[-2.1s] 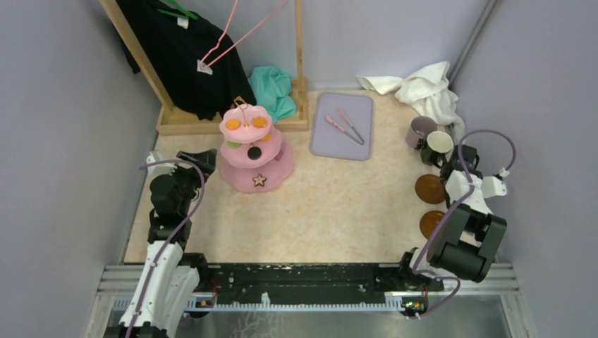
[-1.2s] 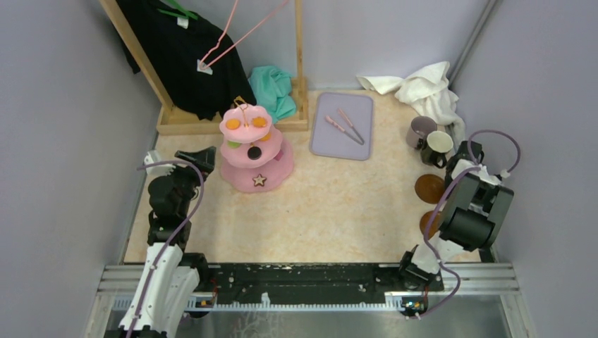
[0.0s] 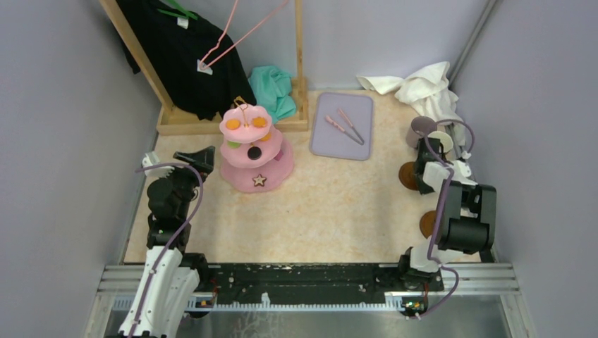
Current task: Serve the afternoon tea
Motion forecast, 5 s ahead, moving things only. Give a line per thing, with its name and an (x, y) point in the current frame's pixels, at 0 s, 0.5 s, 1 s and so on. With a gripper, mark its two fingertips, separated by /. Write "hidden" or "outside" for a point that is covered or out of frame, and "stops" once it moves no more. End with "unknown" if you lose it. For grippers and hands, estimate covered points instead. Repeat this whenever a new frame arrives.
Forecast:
brown wooden saucer: (413, 176) hidden hidden (406, 169) (406, 169) (400, 166) (393, 164) (376, 173) (342, 189) (324, 195) (308, 201)
robot's right gripper: (421, 177)/(425, 189) (401, 172)/(407, 183) (393, 171)/(401, 182) (402, 156)/(411, 166) (408, 159)/(417, 169) (403, 157)/(413, 166) (385, 157)/(396, 166) (367, 167)/(379, 175) (332, 185)/(345, 189) (301, 195)/(316, 195) (298, 203)/(314, 201)

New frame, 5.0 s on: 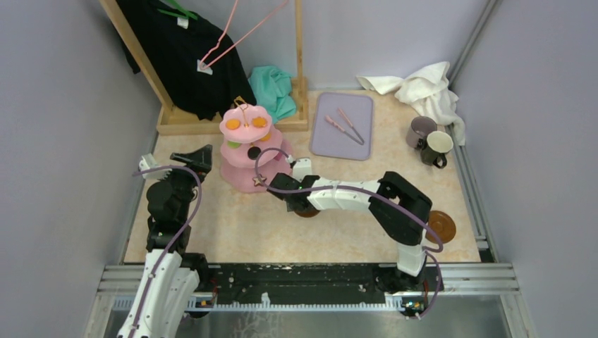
brown wooden saucer: (439, 227) (438, 228) (435, 229) (435, 229) (435, 228) (435, 226) (430, 216) (404, 205) (367, 197) (352, 197) (348, 201)
robot's right gripper: (298, 203)/(314, 201) (307, 174)/(327, 176) (401, 181)/(414, 196) (418, 205)/(426, 222) (431, 207)/(438, 225) (434, 205)/(441, 223) (423, 194)/(431, 211) (392, 186)/(401, 201) (350, 181)/(362, 193) (333, 183)/(346, 195) (334, 190)/(347, 202)

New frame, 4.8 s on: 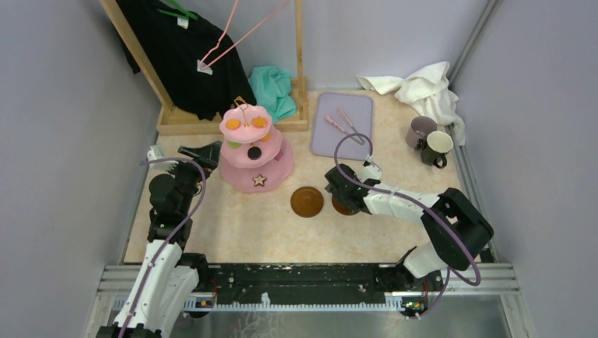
black mug with cream interior: (436, 148) (436, 148) hidden hidden (436, 148) (436, 148) (436, 148) (438, 146) (440, 143) (441, 139) (397, 149)
robot's left gripper: (208, 153)/(219, 142) (206, 152)/(218, 141) (208, 145)/(222, 135) (216, 146)/(231, 139) (220, 146)/(234, 141) stops
robot's right gripper: (332, 189)/(345, 200) (342, 192)/(360, 201) (368, 166)/(390, 175) (422, 161)/(441, 172) (434, 161)/(451, 174) (442, 145)/(455, 162) (448, 141)/(459, 158) (442, 144)/(450, 154) (443, 151)/(445, 153) (447, 146)/(448, 148) (405, 153)/(407, 155)

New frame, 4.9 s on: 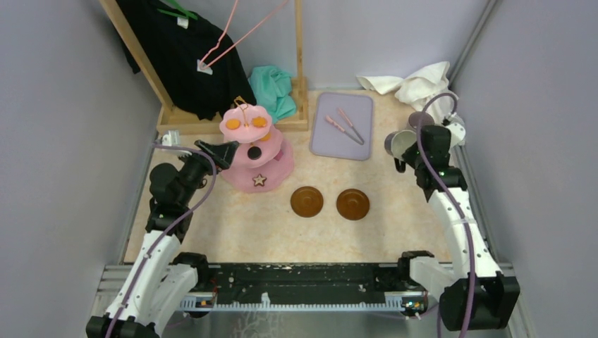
black mug with cream interior: (401, 147) (373, 165) (352, 177) (324, 181) (307, 177) (306, 183) (306, 189) stops
robot's left gripper: (222, 146)/(237, 142) (223, 146)/(238, 142) (223, 147)/(238, 143) (224, 147)/(239, 143) (223, 148)/(238, 144) (223, 148)/(239, 144) (223, 148)/(239, 144) (223, 148)/(239, 144) (223, 148)/(239, 144) (223, 149)/(239, 145) (238, 149)/(256, 148)
robot's right gripper: (409, 150)/(411, 152) (381, 166)/(384, 167) (364, 180)/(367, 181) (331, 181)/(334, 181) (317, 182)/(320, 182) (316, 187)/(318, 187) (316, 190)/(319, 190) (315, 193)/(318, 193) (309, 194)/(322, 193) (311, 181)/(324, 180) (343, 137)/(364, 141)

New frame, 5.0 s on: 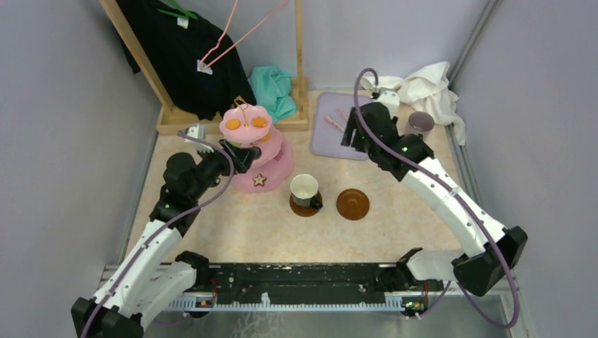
mauve mug: (419, 128) hidden (419, 128) (419, 128) (419, 128) (419, 128) (398, 142) (372, 166) (356, 190) (353, 199) (353, 201)
robot's left gripper: (239, 149)/(257, 149) (260, 167)/(279, 170) (268, 177)/(288, 181) (276, 186)/(296, 190) (272, 178)/(293, 182) (267, 173)/(288, 177) (259, 169)/(280, 172) (252, 168)/(273, 171) stops
robot's right gripper: (346, 134)/(369, 139) (384, 111)/(406, 118) (391, 106)/(409, 110) (402, 105)/(419, 108) (400, 119)/(415, 122) (410, 124)/(410, 124) (397, 136)/(398, 136) (359, 159)/(361, 159) (349, 184)/(350, 184) (343, 190)/(345, 190) (342, 193)/(344, 193)

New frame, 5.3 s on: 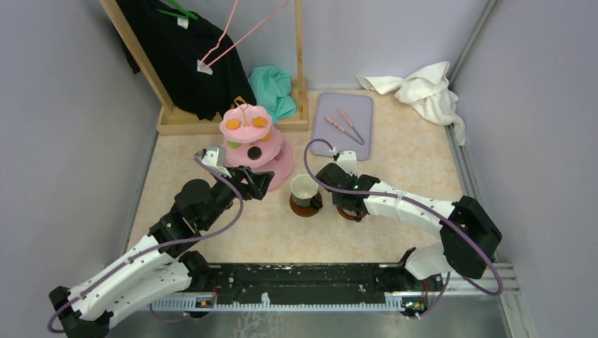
black mug with cream interior: (305, 191) (305, 191) (305, 191) (305, 191) (305, 191) hidden hidden hidden (298, 179) (300, 186) (301, 190)
robot's left gripper: (251, 167)/(273, 171) (251, 167)/(273, 171) (251, 168)/(273, 172) (241, 168)/(262, 170) (214, 172)/(233, 165) (209, 175)/(227, 165) (209, 176)/(227, 166) (209, 176)/(227, 166) (211, 179)/(228, 169) stops
robot's right gripper: (342, 194)/(343, 194) (337, 194)/(348, 194) (332, 193)/(346, 191) (321, 184)/(335, 179) (298, 191)/(310, 181) (294, 200)/(303, 189) (298, 196)/(298, 196) (291, 186)/(291, 186) (285, 178)/(286, 178) (289, 181)/(289, 181) (289, 188)/(289, 188)

